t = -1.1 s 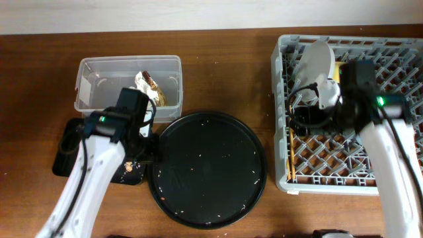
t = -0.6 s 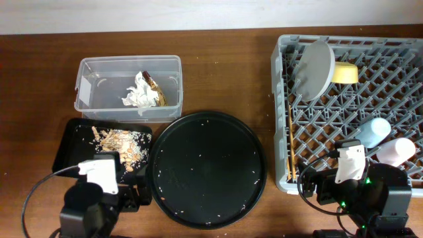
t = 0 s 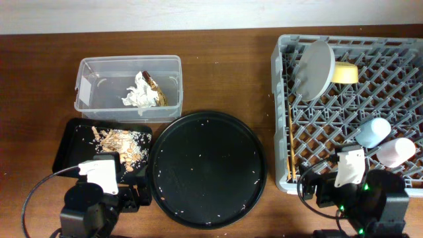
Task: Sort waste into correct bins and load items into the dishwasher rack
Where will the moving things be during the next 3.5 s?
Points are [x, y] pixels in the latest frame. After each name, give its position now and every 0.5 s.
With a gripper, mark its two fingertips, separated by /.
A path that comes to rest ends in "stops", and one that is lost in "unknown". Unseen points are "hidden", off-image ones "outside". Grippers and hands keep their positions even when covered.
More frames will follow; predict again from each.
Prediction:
robot's left gripper: [109, 169]/[148, 167] [109, 169]/[148, 168] [109, 169]/[148, 168] [109, 169]/[148, 168] [109, 161]/[145, 157] [121, 149]/[155, 152] stops
robot's right gripper: [300, 166]/[336, 160] [297, 145]/[334, 138] [293, 147]/[328, 142] stops

